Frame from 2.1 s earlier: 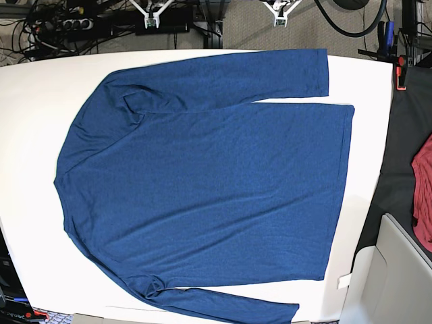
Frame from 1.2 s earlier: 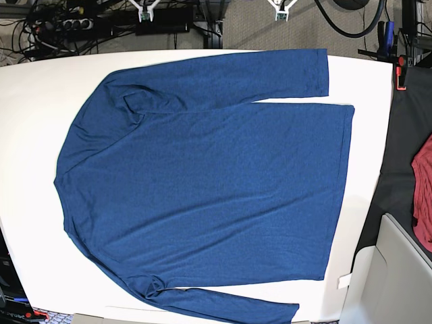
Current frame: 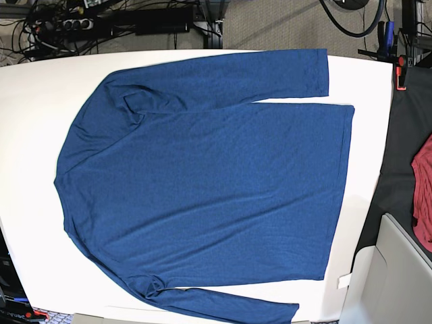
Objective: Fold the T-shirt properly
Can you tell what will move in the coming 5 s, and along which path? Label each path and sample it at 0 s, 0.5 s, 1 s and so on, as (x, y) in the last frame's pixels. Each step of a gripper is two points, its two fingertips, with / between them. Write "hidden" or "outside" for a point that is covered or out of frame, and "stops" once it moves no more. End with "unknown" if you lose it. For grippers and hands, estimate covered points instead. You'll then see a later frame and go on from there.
robot's left gripper: outside (342, 17)/(341, 17) (336, 35)/(335, 35) (325, 55)/(321, 55) (313, 57)/(297, 54) (330, 79)/(314, 79) (330, 65)/(315, 65) (305, 63)/(296, 62) (300, 62)/(299, 62) stops
robot's right gripper: outside (72, 17)/(71, 17) (66, 40)/(65, 41) (62, 56)/(61, 56) (66, 66)/(58, 67) (65, 67)/(57, 69) (65, 67)/(57, 69) (65, 69)/(57, 70) (81, 69)/(66, 72) (109, 89)/(94, 89) (102, 80)/(91, 76)

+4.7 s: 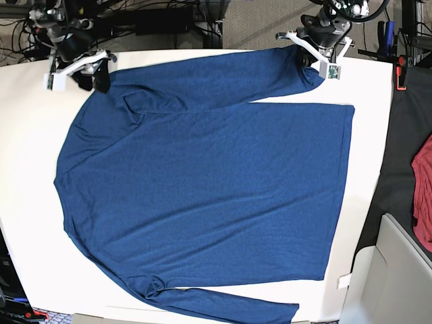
blue long-sleeved T-shirt: (205, 179) (205, 179) (205, 179) (204, 178) (199, 169) (186, 157) (183, 166) stops
robot's left gripper: (300, 60)/(299, 59) (300, 59)/(299, 59) (302, 59)/(301, 59) (302, 58)/(301, 58) (304, 43)/(302, 43) (309, 39)/(308, 39) (327, 86)/(326, 86) (323, 107)/(322, 107) (327, 94)/(319, 94) (340, 81)/(324, 81) (332, 83)/(317, 85)
robot's right gripper: (110, 86)/(97, 84) (101, 86)/(91, 81) (100, 106)/(92, 99) (96, 106)/(95, 106) (85, 75)/(85, 75) (62, 64)/(61, 63) (62, 77)/(61, 77) (66, 75)/(66, 75) stops

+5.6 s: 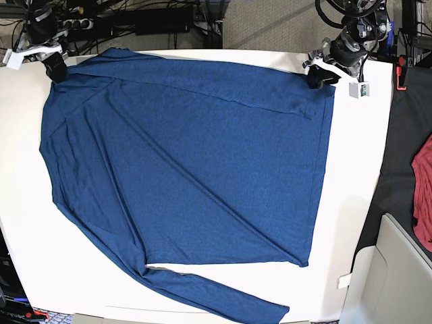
blue long-sleeved T-shirt: (183, 165) (183, 165) (185, 162) (187, 159) (187, 175) (186, 185) (187, 189) stops
robot's left gripper: (324, 80)/(310, 82) (315, 85)/(312, 86) (314, 71)/(313, 72) (327, 67)/(326, 68) (331, 108)/(330, 108) (333, 132)/(332, 132) (333, 143)/(332, 143) (331, 144)/(330, 145) (327, 143)/(320, 145) (328, 126)/(318, 129) (325, 117)/(313, 121)
robot's right gripper: (66, 78)/(65, 77) (66, 77)/(65, 77) (66, 73)/(65, 73) (68, 71)/(67, 71) (63, 104)/(63, 103) (66, 137)/(65, 137) (71, 161)/(71, 160) (74, 172)/(74, 172) (64, 162)/(62, 157) (59, 141)/(58, 137) (54, 127)/(54, 123)

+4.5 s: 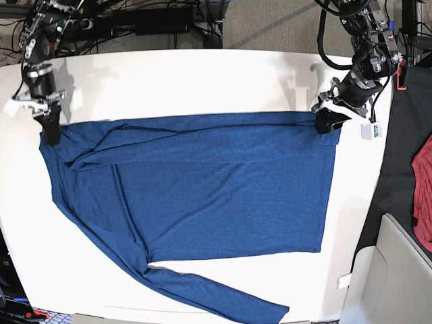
robot's left gripper: (328, 126)/(318, 129) (325, 117)/(313, 121) (322, 113)/(309, 116) (320, 109)/(308, 112) (316, 98)/(303, 103) (308, 114)/(297, 121) (300, 121)/(299, 122) (299, 114)/(298, 115) (299, 114)/(298, 115) (299, 114)/(298, 115) (303, 102)/(302, 102)
robot's right gripper: (59, 141)/(58, 137) (54, 127)/(54, 123) (29, 109)/(28, 102) (23, 119)/(21, 113) (20, 122)/(18, 115) (19, 122)/(17, 116) (18, 126)/(16, 120) (42, 137)/(38, 126) (56, 152)/(53, 142) (56, 144)/(55, 139) (45, 126)/(44, 122)

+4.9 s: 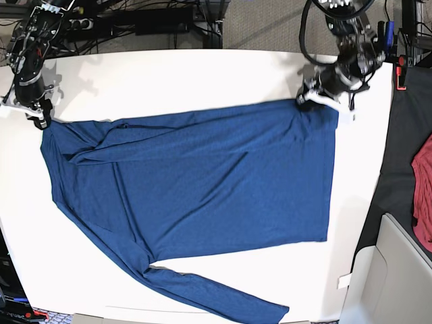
blue long-sleeved T-shirt: (190, 186) (192, 183) (192, 183) (192, 183) (191, 174) (191, 163) (190, 156) (187, 148) (185, 145) stops
robot's left gripper: (301, 102)/(300, 103) (305, 103)/(305, 104) (305, 102)/(304, 103) (305, 102)/(304, 103) (308, 94)/(307, 94) (312, 83)/(311, 83) (312, 71)/(311, 71) (318, 69)/(317, 70) (317, 69)/(316, 69) (318, 63)/(311, 65) (318, 56)/(311, 58)
robot's right gripper: (48, 128)/(46, 123) (49, 132)/(46, 121) (61, 148)/(58, 136) (60, 144)/(60, 142) (53, 125)/(53, 123) (49, 110)/(49, 108) (52, 99)/(51, 97) (37, 88)/(36, 87) stops

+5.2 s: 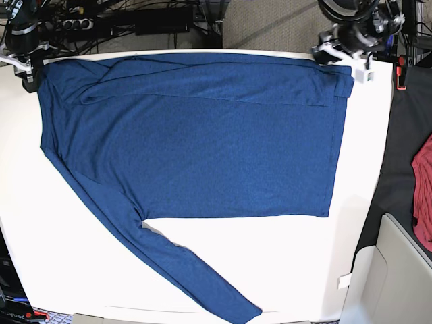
robot's left gripper: (329, 52)/(322, 54) (347, 71)/(340, 74) (350, 135)/(343, 138) (325, 184)/(317, 187) (330, 199)/(318, 204) (330, 196)/(319, 202) (306, 199)/(293, 203) (309, 201)/(307, 202) (311, 197)/(309, 198) stops
robot's right gripper: (38, 91)/(37, 84) (35, 100)/(33, 93) (16, 138)/(12, 132) (21, 191)/(17, 186) (44, 221)/(38, 216) (44, 222)/(38, 217) (44, 222)/(38, 217) (46, 221)/(40, 216) (68, 226)/(61, 222) (96, 211)/(82, 207) (98, 206)/(84, 201)

